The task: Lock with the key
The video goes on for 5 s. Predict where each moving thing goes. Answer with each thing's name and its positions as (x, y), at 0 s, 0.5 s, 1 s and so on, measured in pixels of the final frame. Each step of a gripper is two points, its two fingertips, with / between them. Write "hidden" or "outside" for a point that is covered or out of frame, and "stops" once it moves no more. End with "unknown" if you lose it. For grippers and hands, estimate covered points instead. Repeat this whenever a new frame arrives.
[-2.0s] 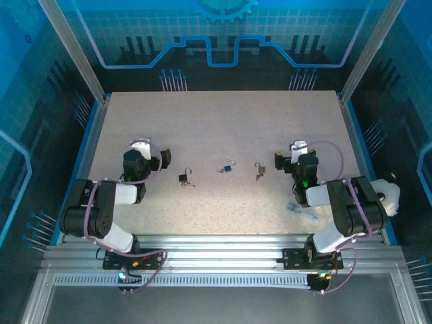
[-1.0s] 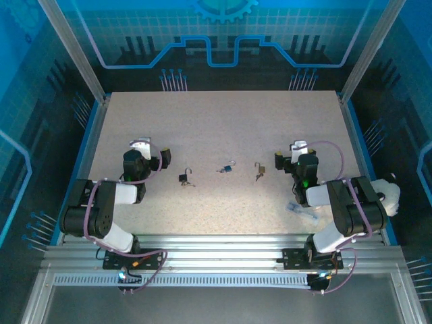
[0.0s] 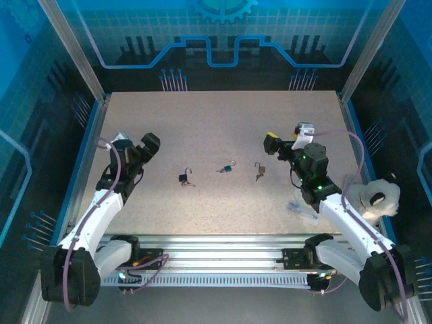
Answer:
robot's left gripper: (139, 154)/(154, 138) (157, 175)/(176, 161) (168, 178)/(189, 169) (171, 177)/(191, 171) (172, 180)/(190, 175) (173, 182)/(188, 178) (173, 183)/(186, 180) (174, 183)/(185, 180) stops
robot's right gripper: (270, 133)/(293, 133) (256, 149)/(281, 146) (252, 158)/(276, 152) (246, 163)/(270, 154) (243, 165)/(267, 156) (241, 167)/(265, 157) (240, 168)/(263, 158) stops

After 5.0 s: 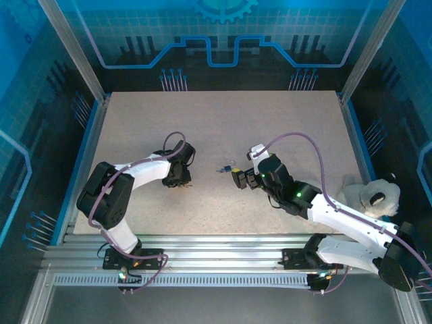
black padlock with keys: (183, 178) (190, 176) (200, 176) (210, 176) (215, 176) (216, 174) (217, 174) (219, 175) stops
robot's left gripper: (176, 182)/(182, 181) (186, 181)/(191, 180) (197, 181)/(203, 182) (206, 181)/(211, 183) (210, 176)/(215, 178) (209, 177)/(214, 179) (209, 177)/(214, 179) (212, 176)/(217, 178) (215, 178)/(220, 180) (210, 181)/(215, 183) (214, 182)/(219, 185)
robot's right gripper: (237, 169)/(261, 158) (237, 167)/(260, 158) (238, 166)/(259, 162) (232, 170)/(250, 167) (231, 170)/(244, 168) (227, 174)/(239, 171) (225, 174)/(236, 171) (226, 175)/(233, 173) (226, 175)/(233, 173) (228, 171)/(235, 170) (223, 174)/(228, 174)

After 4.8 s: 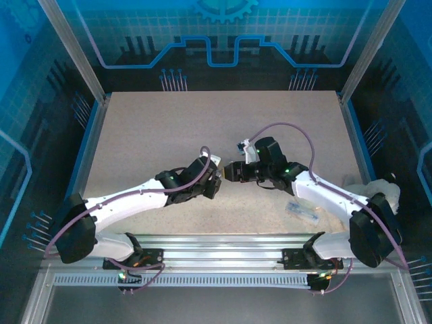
robot's left gripper: (211, 180)/(216, 182) (213, 182)/(218, 184) (213, 179)/(218, 182) (214, 181)/(219, 183) (216, 182)/(220, 185) (217, 184)/(222, 187) (216, 184)/(221, 187) (215, 183)/(224, 188) (214, 181)/(228, 189) (210, 179)/(224, 187) (209, 187)/(223, 193)
robot's right gripper: (223, 173)/(230, 172) (222, 174)/(228, 174) (222, 175)/(228, 175) (222, 176)/(227, 177) (223, 177)/(226, 177) (223, 177)/(225, 177) (222, 176)/(223, 176) (221, 175)/(221, 175) (219, 175)/(219, 175) (219, 175)/(219, 175) (220, 171)/(220, 171)

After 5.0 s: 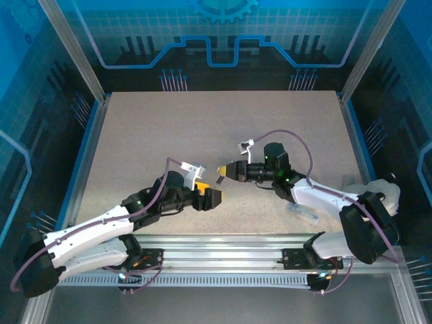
black padlock with keys: (220, 178) (219, 180) (217, 182) (216, 184) (216, 184) (215, 185) (214, 185) (213, 184) (212, 184) (212, 186) (219, 194)
robot's left gripper: (209, 187)/(223, 193) (210, 187)/(222, 193) (208, 185)/(221, 192) (209, 188)/(221, 193) (211, 189)/(220, 193) (213, 188)/(218, 191) (215, 187)/(218, 189) (216, 189)/(218, 189) (210, 187)/(212, 188) (215, 193)/(216, 194) (220, 207)/(221, 208)
robot's right gripper: (221, 171)/(221, 171) (218, 172)/(218, 172) (216, 179)/(216, 179) (217, 177)/(217, 177) (216, 176)/(216, 176) (213, 179)/(213, 179) (213, 177)/(213, 177) (214, 178)/(214, 178) (216, 178)/(218, 178) (228, 168)/(234, 166) (227, 171)/(231, 169)

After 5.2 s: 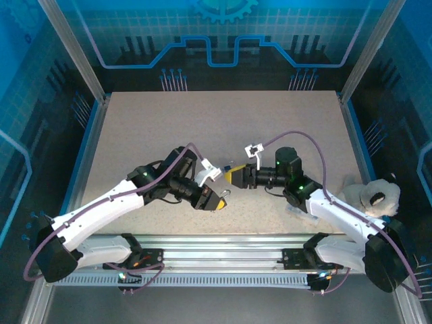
black padlock with keys: (221, 198) (219, 196) (218, 196) (218, 195) (217, 193) stops
robot's left gripper: (221, 204)/(222, 205) (220, 198)/(221, 199) (218, 197)/(219, 197) (218, 197)/(219, 198) (217, 196)/(218, 197) (217, 195)/(217, 195) stops
robot's right gripper: (226, 175)/(229, 173) (220, 183)/(222, 179) (220, 185)/(222, 182) (222, 185)/(222, 182) (222, 186)/(223, 182) (223, 183)/(226, 177) (219, 176)/(222, 170) (215, 180)/(217, 176) (216, 188)/(218, 184) (218, 190)/(220, 187) (219, 189)/(221, 187)

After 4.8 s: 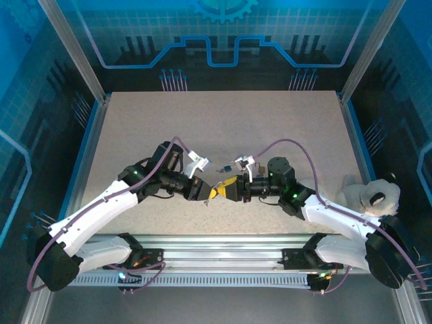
black padlock with keys: (215, 191) (216, 190) (217, 189) (218, 187) (219, 186) (219, 186) (218, 186) (217, 185) (215, 183) stops
robot's left gripper: (213, 193)/(214, 194) (215, 192)/(216, 193) (217, 192)/(218, 193) (218, 190)/(218, 191) (219, 188)/(219, 188) (216, 187)/(217, 188) (216, 187)/(217, 188) (216, 186)/(217, 186) (213, 186)/(214, 186) (214, 182)/(214, 182) (214, 180)/(215, 181)
robot's right gripper: (219, 190)/(220, 187) (220, 188)/(221, 185) (223, 184)/(224, 182) (225, 182)/(225, 181) (227, 180)/(227, 180) (227, 181)/(227, 181) (225, 181)/(225, 181) (224, 179)/(224, 179) (220, 179)/(220, 179) (220, 175)/(220, 175) (219, 174)/(219, 174)

